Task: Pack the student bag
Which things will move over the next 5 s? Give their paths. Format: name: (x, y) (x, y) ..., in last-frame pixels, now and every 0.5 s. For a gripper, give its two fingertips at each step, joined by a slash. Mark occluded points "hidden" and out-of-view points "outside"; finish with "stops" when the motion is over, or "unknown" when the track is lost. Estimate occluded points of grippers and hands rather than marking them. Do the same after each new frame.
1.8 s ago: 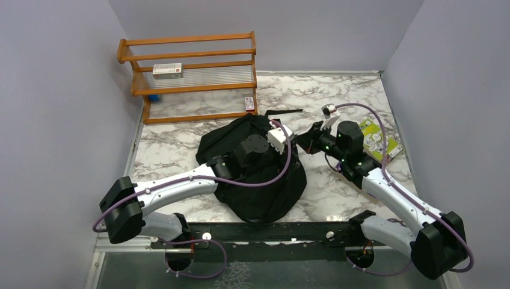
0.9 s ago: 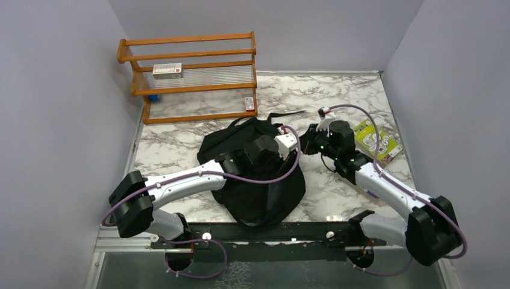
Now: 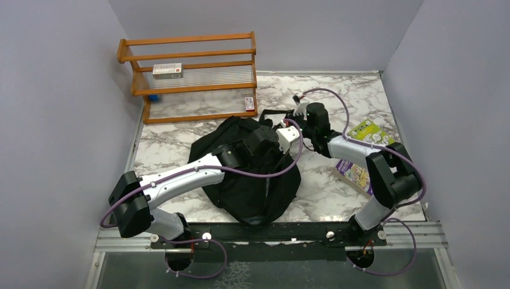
black backpack: (248, 168) (243, 169) (251, 167) (258, 166) (257, 167) (257, 168) (258, 166) (260, 164) (259, 165) stops
left gripper: (288, 152)/(285, 156) (281, 149)/(278, 152) (280, 138)/(276, 141) (281, 132)/(277, 135) (293, 146)/(289, 150) (304, 160)/(300, 163) (294, 143)/(290, 146) (284, 125)/(280, 129) (280, 129)/(276, 132) (275, 134)/(270, 138) (272, 140)/(268, 143)
right gripper: (284, 119)/(285, 122) (275, 115)/(276, 118) (287, 120)/(288, 123) (296, 123)/(296, 126) (292, 120)/(293, 123) (288, 117)/(289, 120) (294, 131)/(294, 135) (299, 145)/(300, 149) (292, 148)/(293, 153) (285, 146)/(286, 151) (286, 146)/(287, 151)

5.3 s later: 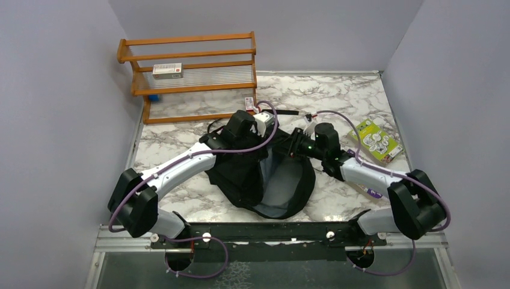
black backpack: (259, 170) (260, 167) (261, 164) (261, 154) (266, 141) (266, 134) (256, 142) (253, 149) stops
left gripper: (271, 144)/(267, 147) (275, 129)/(271, 133) (277, 125)/(273, 129) (275, 109)/(271, 113) (275, 94)/(271, 97) (269, 87)/(265, 90) (248, 102)/(244, 106) (240, 120)/(236, 123) (240, 132)/(235, 135) (240, 138)/(234, 141) (238, 142)/(232, 146)
right gripper: (286, 146)/(287, 151) (305, 144)/(306, 149) (304, 160)/(304, 165) (312, 157)/(312, 161) (313, 136)/(313, 140) (311, 124)/(312, 128) (305, 134)/(306, 138) (305, 139)/(306, 143) (298, 132)/(299, 136) (280, 125)/(281, 129) (264, 118)/(265, 122)

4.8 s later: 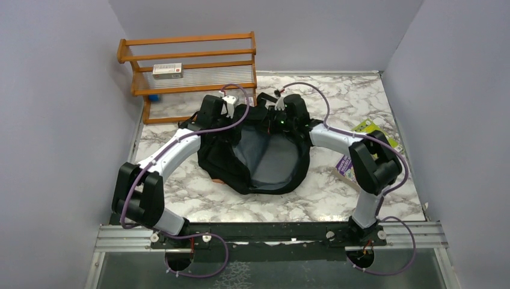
left gripper: (240, 140)/(233, 143) (236, 145)/(230, 149) (240, 128)/(230, 135) (266, 161)/(256, 168) (241, 174)/(232, 180) (237, 180)/(230, 185) (249, 163)/(240, 170) (262, 153)/(253, 161) (275, 147)/(265, 155) (279, 143)/(269, 151) (281, 148)/(272, 156)
right gripper: (267, 121)/(268, 125) (261, 114)/(261, 119) (258, 112)/(259, 116) (258, 112)/(259, 116) (258, 112)/(259, 116) (261, 114)/(262, 119) (277, 115)/(280, 123) (312, 126)/(319, 138) (351, 139)/(360, 154) (372, 155)/(376, 171) (371, 167)/(374, 185)

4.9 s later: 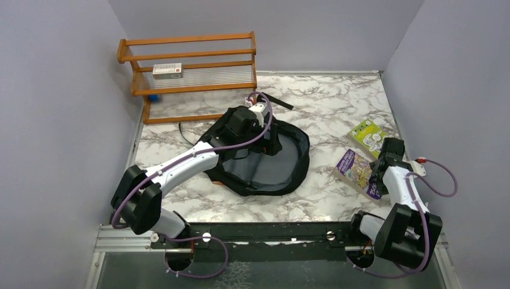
purple paperback book: (363, 174) (363, 174) (362, 174) (347, 165) (344, 159) stops
left gripper: (281, 148)/(272, 156) (282, 148)/(273, 155) (282, 148)/(273, 155) (286, 145)/(277, 152) (313, 141)/(309, 157) (332, 137)/(331, 159) (335, 131)/(335, 153) (343, 139)/(339, 157) (351, 132)/(347, 152) (344, 138)/(340, 156) (339, 143)/(336, 159)
right gripper: (371, 167)/(374, 184) (373, 169)/(376, 187) (375, 171)/(378, 191) (358, 170)/(362, 192) (357, 160)/(366, 181) (364, 145)/(377, 165) (368, 132)/(383, 152) (356, 140)/(371, 157) (355, 140)/(371, 157) (351, 142)/(365, 159) (346, 142)/(359, 158)

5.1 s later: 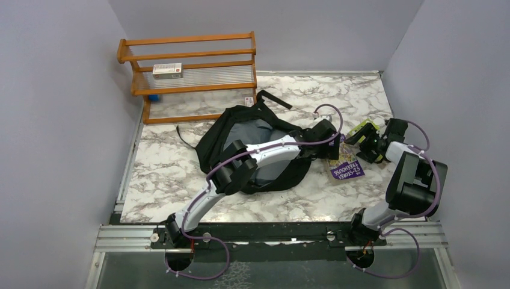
purple paperback book: (343, 156) (340, 159) (339, 160) (338, 160) (336, 159) (330, 157) (325, 156) (331, 152) (348, 122) (303, 126) (277, 136)
left gripper: (339, 143)/(336, 160) (333, 144)/(330, 158) (327, 144)/(325, 155) (324, 144)/(323, 155) (322, 144)/(321, 154) (319, 141)/(318, 151) (317, 140)/(315, 149) (315, 140)/(312, 150) (306, 113)/(294, 121) (278, 116)/(264, 130) (267, 125)/(249, 138)
right gripper: (345, 141)/(358, 156) (343, 146)/(356, 160) (341, 148)/(356, 162) (341, 148)/(355, 163) (339, 149)/(352, 163) (335, 151)/(345, 164) (331, 152)/(340, 165) (335, 149)/(343, 157) (351, 121)/(357, 129) (307, 124)/(312, 127) (283, 132)/(288, 134)

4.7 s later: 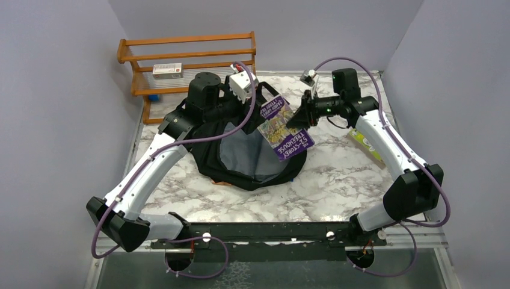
purple paperback book: (281, 128) (273, 143) (272, 147) (272, 142) (269, 134) (267, 121) (269, 106) (277, 113) (279, 112) (295, 106) (318, 106)
left gripper: (265, 117)/(249, 134) (268, 131)/(249, 142) (269, 139)/(249, 146) (265, 138)/(249, 142) (259, 133)/(250, 136) (254, 124)/(250, 126) (254, 110)/(251, 113) (261, 116)/(257, 118) (264, 114)/(260, 117) (263, 115)/(255, 121) (269, 132)/(258, 144)
right gripper: (286, 125)/(290, 127) (281, 138)/(285, 139) (280, 143)/(285, 144) (285, 135)/(287, 140) (292, 122)/(289, 135) (298, 110)/(291, 129) (303, 101)/(293, 121) (307, 98)/(292, 119) (304, 106)/(291, 118) (307, 109)/(304, 115) (319, 111)/(324, 119)

